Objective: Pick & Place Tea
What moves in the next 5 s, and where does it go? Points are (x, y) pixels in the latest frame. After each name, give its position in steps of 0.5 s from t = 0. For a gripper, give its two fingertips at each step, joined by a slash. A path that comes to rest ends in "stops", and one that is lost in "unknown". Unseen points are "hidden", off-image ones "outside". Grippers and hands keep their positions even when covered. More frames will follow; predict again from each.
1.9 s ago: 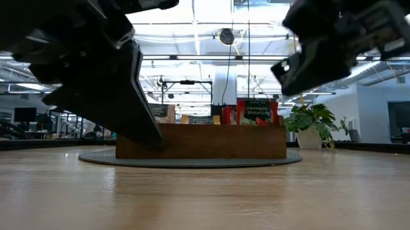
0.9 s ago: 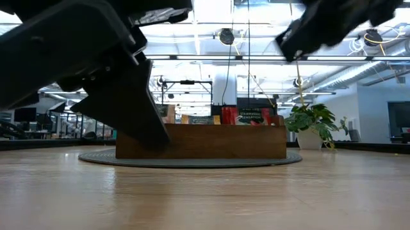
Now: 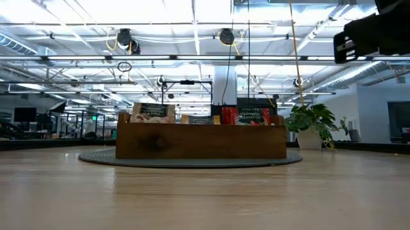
left gripper: outside outside (115, 40)/(113, 36) (109, 44)/(108, 41) (103, 48)/(102, 45) (101, 54)/(99, 52) (101, 63)/(99, 60) stops
right gripper: (345, 30)/(345, 26) (348, 27)/(348, 24) (326, 40)/(326, 37) (328, 41)/(328, 37) (330, 41)/(330, 38) (330, 43)/(330, 40) (327, 46)/(327, 43) stops

